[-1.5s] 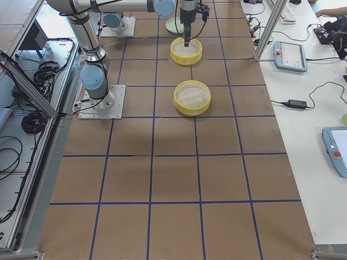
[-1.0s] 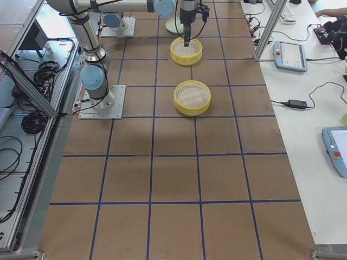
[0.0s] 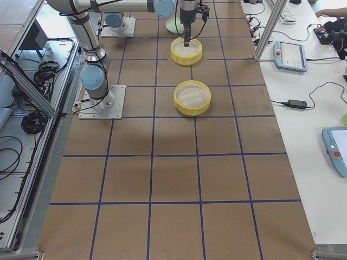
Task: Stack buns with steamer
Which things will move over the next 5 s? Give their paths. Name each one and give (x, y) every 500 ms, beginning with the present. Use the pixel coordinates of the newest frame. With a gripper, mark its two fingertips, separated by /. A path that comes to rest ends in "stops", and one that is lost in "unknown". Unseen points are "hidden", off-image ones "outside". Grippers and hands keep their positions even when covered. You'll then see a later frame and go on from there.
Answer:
white bun: hidden hidden hidden hidden hidden hidden hidden (194, 28) (194, 37) (194, 44) (194, 44)
robot's left gripper: (184, 4)/(184, 10) (185, 15)/(185, 22) (181, 22)/(182, 29) (180, 25)/(180, 30) (182, 25)/(182, 26) (188, 16)/(188, 16) (190, 17)/(190, 18) (193, 32)/(193, 32) (192, 40)/(192, 41) (191, 35)/(193, 41) (194, 14)/(195, 20)
robot's right gripper: (186, 36)/(186, 47) (186, 36)/(186, 47) (186, 36)/(186, 47) (186, 36)/(187, 47) (186, 37)/(187, 48) (188, 44)/(187, 55) (194, 66)/(194, 77) (199, 91)/(200, 104) (196, 103)/(198, 115) (193, 108)/(195, 118) (193, 113)/(193, 115)

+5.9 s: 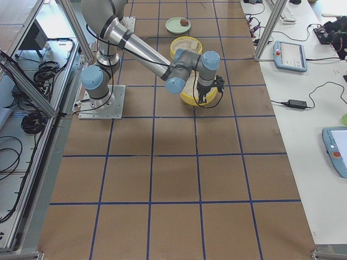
yellow steamer tray: (198, 88) (195, 59) (193, 51) (190, 45) (188, 42) stops
robot's right gripper: (200, 102)/(200, 103) (197, 75)/(197, 76) (189, 53)/(189, 54) (186, 51)/(186, 52) (187, 52)/(186, 53) (185, 53)/(185, 54) (185, 53)/(185, 54) (185, 53)/(185, 54) (185, 54)/(185, 55) (185, 55)/(185, 56) (186, 50)/(186, 55)

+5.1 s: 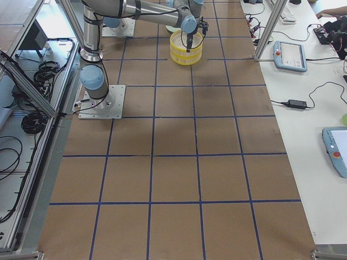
robot's left gripper: outside outside outside outside outside (182, 2)/(182, 9) (185, 14)/(185, 20) (182, 17)/(182, 24) (181, 20)/(181, 26) (182, 20)/(182, 21) (184, 13)/(184, 14)
robot's right gripper: (187, 46)/(187, 53) (186, 32)/(185, 42) (182, 32)/(183, 43) stops

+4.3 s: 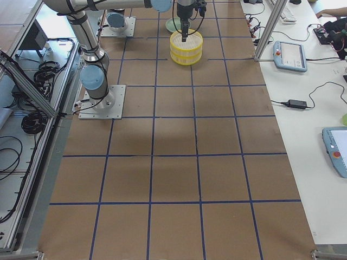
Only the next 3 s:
robot's left gripper: (181, 21)/(181, 25) (183, 16)/(183, 17) (186, 15)/(186, 16) (186, 24)/(186, 25) (185, 25)/(185, 30) (189, 9)/(189, 16) outside

